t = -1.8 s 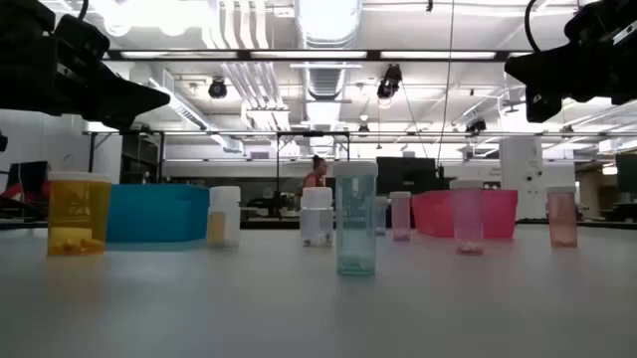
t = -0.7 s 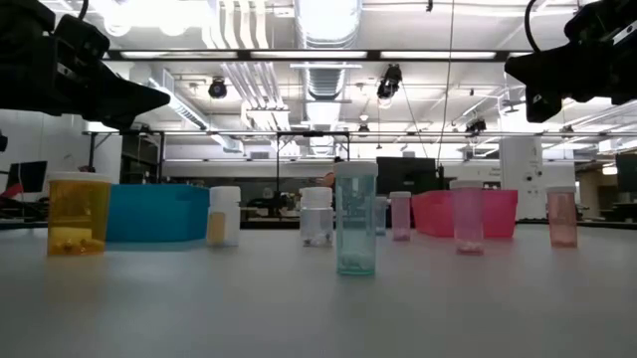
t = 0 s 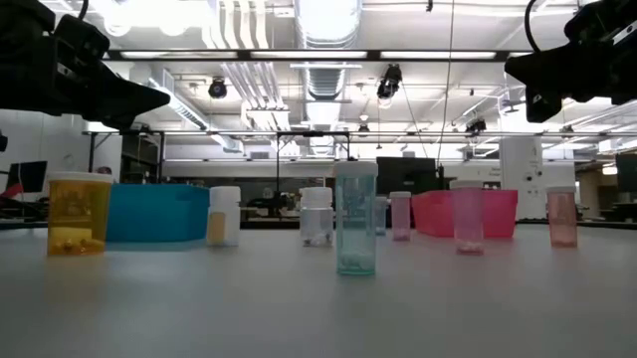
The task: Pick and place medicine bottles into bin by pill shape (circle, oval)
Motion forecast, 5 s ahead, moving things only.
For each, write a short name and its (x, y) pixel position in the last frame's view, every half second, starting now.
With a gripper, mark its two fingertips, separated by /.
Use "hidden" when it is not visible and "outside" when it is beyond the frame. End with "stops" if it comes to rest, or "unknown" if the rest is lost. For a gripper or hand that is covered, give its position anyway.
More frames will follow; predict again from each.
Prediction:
robot's left gripper: (168, 111)/(168, 111) (168, 111)/(168, 111) (168, 111)/(168, 111) (170, 87)/(170, 87) outside outside outside outside outside (323, 10)/(323, 10) (344, 78)/(344, 78)
robot's right gripper: (505, 89)/(505, 89) (505, 89)/(505, 89) (505, 89)/(505, 89) (505, 88)/(505, 88) (505, 81)/(505, 81) (498, 64)/(498, 64) (502, 21)/(502, 21) (480, 9)/(480, 9) (466, 7)/(466, 7) stops

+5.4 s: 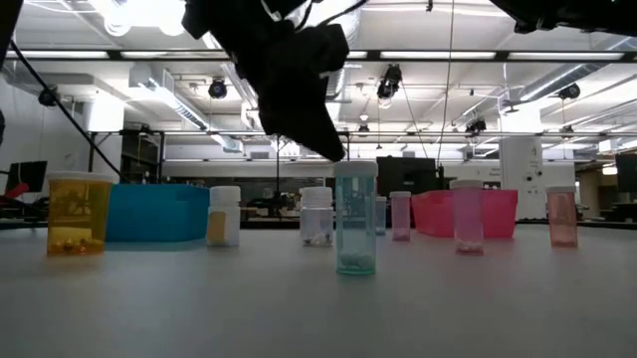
clear bottle with white cap: (317, 217) (317, 217) (317, 217) (317, 217) (328, 179) hidden hidden hidden (328, 41) (228, 134) (186, 175)
robot's left gripper: (334, 155)/(337, 153) (323, 164)/(330, 162) (313, 185)/(318, 186) (318, 197)/(323, 202) (322, 179)/(325, 180) outside outside outside (315, 35)/(320, 27) (209, 133)/(217, 133) (180, 166)/(190, 168)

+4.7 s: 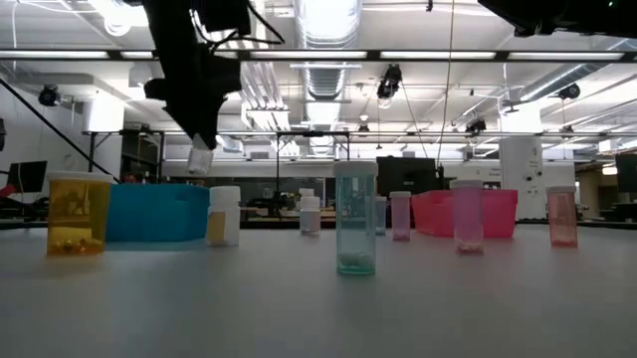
clear bottle with white cap: (201, 154) (176, 189) hidden hidden hidden hidden hidden hidden hidden hidden hidden
robot's left gripper: (201, 144)/(209, 145) (176, 177)/(186, 180) (165, 190)/(176, 193) (175, 191)/(186, 193) (173, 194)/(189, 197) (176, 181)/(193, 184) (216, 115)/(230, 111) (253, 52)/(263, 49) (254, 49)/(263, 47) (254, 49)/(262, 48) (250, 53)/(260, 53)
robot's right gripper: (463, 21)/(463, 21) (463, 21)/(463, 21) (463, 22)/(463, 22) (463, 22)/(463, 22) (463, 22)/(463, 22) (463, 22)/(463, 22) (434, 41)/(434, 41) (387, 72)/(387, 72) (351, 96)/(351, 96) (359, 149)/(359, 149) (374, 173)/(374, 173)

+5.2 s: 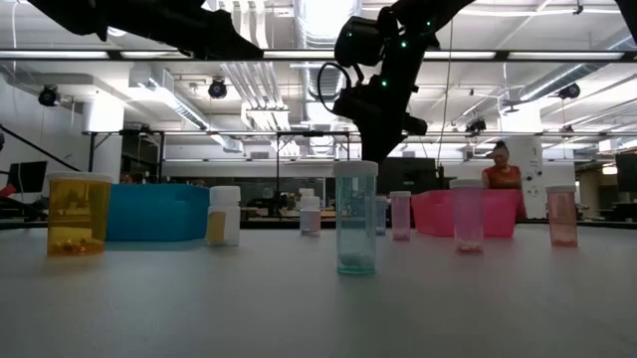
small blue pill vial: (379, 216) (379, 216) (379, 216) (379, 216) (379, 216) (379, 216) (371, 193) (401, 143) (437, 180) hidden hidden
robot's right gripper: (368, 168)/(371, 168) (366, 173)/(378, 174) (365, 183)/(379, 182) (369, 195)/(383, 195) (369, 206)/(383, 207) (373, 209)/(381, 210) (361, 187)/(370, 188) (397, 138)/(404, 138) (431, 172)/(438, 170) (424, 201)/(432, 200) (422, 207)/(434, 206)

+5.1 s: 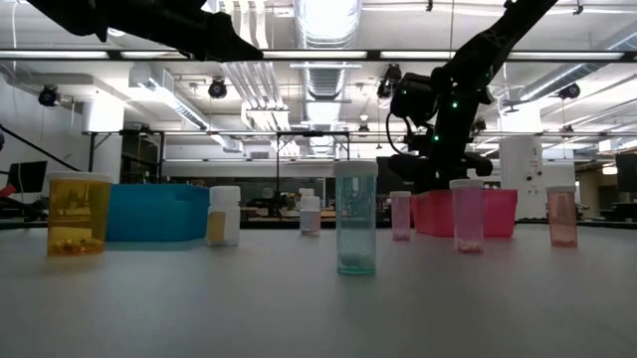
robot's left gripper: (250, 54)/(259, 55) (250, 54)/(259, 55) (254, 63)/(263, 62) (266, 100)/(277, 96) (280, 110)/(291, 104) (298, 122)/(311, 116) (307, 154)/(322, 149) (309, 168)/(322, 167) (311, 165)/(329, 162) (301, 177)/(327, 175) (299, 193)/(325, 192)
robot's right gripper: (422, 207)/(434, 205) (420, 163)/(434, 164) (414, 109)/(423, 113) (419, 94)/(420, 99) (440, 47)/(438, 53) (462, 21)/(458, 28) (466, 24)/(462, 31) (466, 27)/(462, 34) stops

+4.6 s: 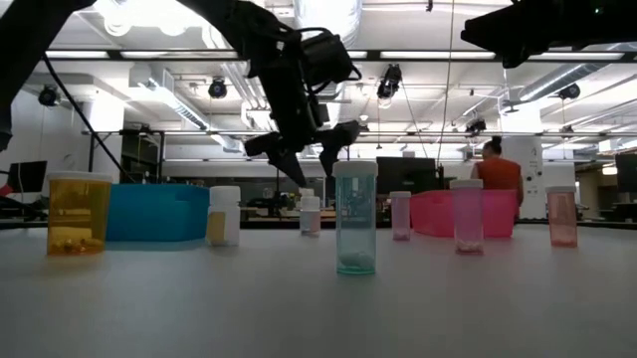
white bottle with pink label: (310, 216) (310, 216) (310, 216) (310, 216) (320, 179) (257, 105) (190, 148) (179, 179) (185, 199) hidden hidden
robot's left gripper: (302, 183)/(328, 181) (298, 195)/(324, 194) (294, 200)/(318, 200) (301, 201)/(313, 201) (310, 167)/(322, 165) (252, 98)/(263, 95) (181, 134)/(194, 133) (169, 161)/(182, 161) (181, 178)/(195, 178) (181, 186)/(195, 186) (174, 194)/(189, 194)

